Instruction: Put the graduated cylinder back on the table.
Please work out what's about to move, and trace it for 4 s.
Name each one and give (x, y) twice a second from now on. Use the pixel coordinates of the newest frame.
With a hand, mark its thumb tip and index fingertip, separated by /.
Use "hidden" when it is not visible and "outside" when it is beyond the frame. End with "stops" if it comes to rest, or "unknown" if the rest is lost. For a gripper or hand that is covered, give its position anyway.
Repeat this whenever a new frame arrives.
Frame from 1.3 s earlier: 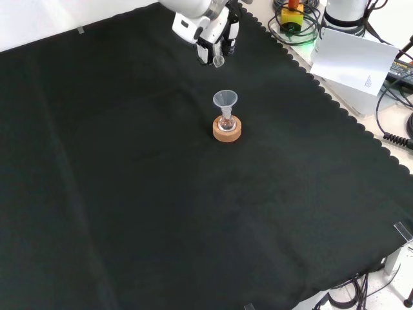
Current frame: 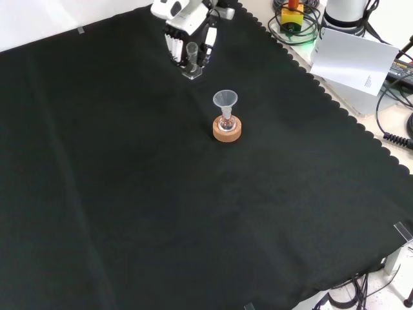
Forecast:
clear graduated cylinder: (192, 61) (162, 73) (150, 87) (148, 92) (147, 96) stops
white robot hand: (201, 65)/(183, 67) (171, 77)/(153, 79) (158, 91)/(143, 92) (156, 96)/(141, 96) (154, 100)/(139, 101) (154, 102)/(137, 103) (155, 101)/(135, 103) (157, 100)/(132, 102) (157, 99)/(131, 102)

